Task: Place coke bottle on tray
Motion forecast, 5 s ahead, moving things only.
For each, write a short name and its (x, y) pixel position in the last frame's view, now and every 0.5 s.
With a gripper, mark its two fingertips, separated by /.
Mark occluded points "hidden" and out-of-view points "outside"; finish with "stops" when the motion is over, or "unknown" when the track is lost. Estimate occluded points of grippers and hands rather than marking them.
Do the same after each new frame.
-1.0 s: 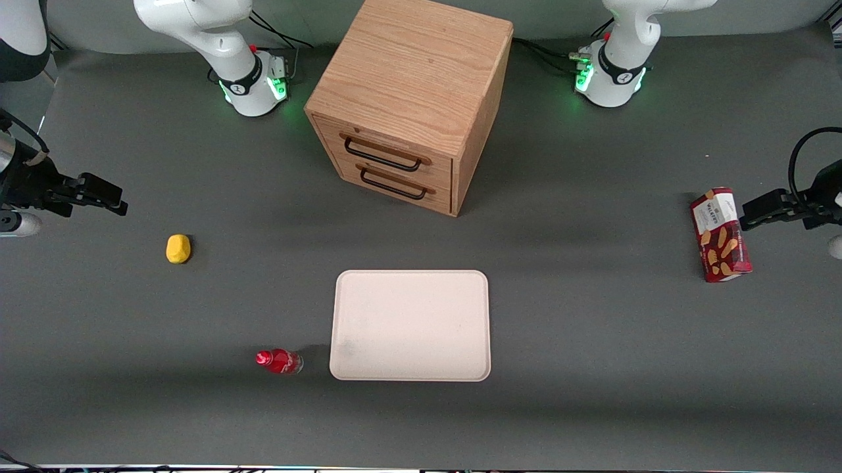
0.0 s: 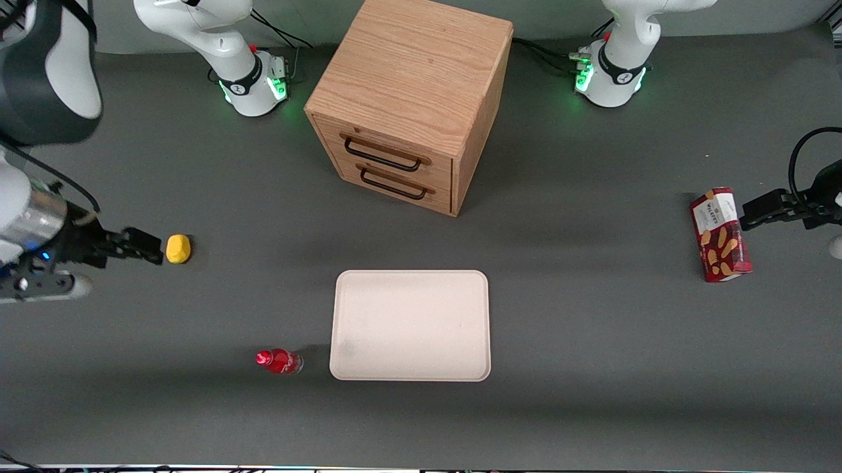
red coke bottle: (280, 361) (280, 361) (280, 361) (280, 361) (280, 361) (280, 361) (282, 360) (283, 360) (262, 351) (270, 332) (307, 336)
gripper: (109, 263)/(161, 260) (184, 332)/(231, 329) (216, 360)/(260, 357) (241, 368)/(282, 365) (248, 367)/(286, 365) (250, 364)/(286, 362) (260, 363)/(282, 361) (265, 360)/(280, 359) (236, 350)/(253, 349) (240, 325)/(258, 322) (300, 329)/(318, 325)

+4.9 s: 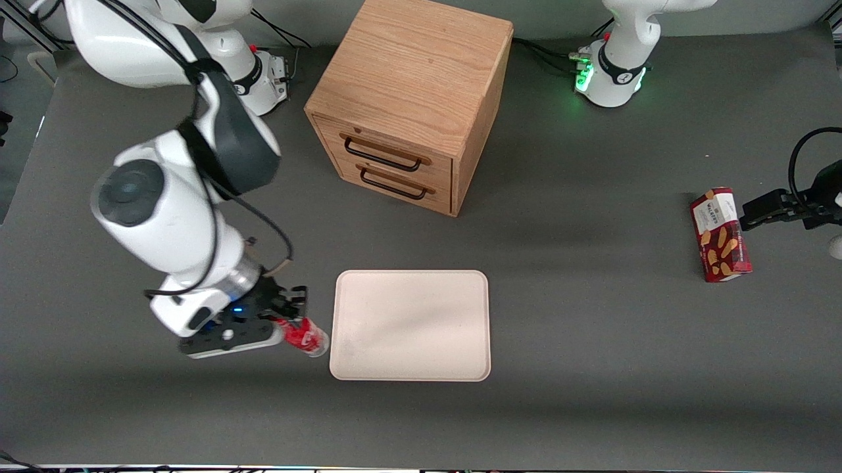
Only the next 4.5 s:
red coke bottle: (303, 335) (322, 340) (342, 344) stops
gripper: (281, 328)/(300, 324) (324, 338)/(341, 334) (332, 343)/(347, 340) (328, 341)/(344, 339) (328, 339)/(343, 337) (315, 342)/(353, 337) (271, 347)/(316, 343) (172, 299)/(219, 305) (119, 224)/(164, 232) (102, 200)/(147, 207)

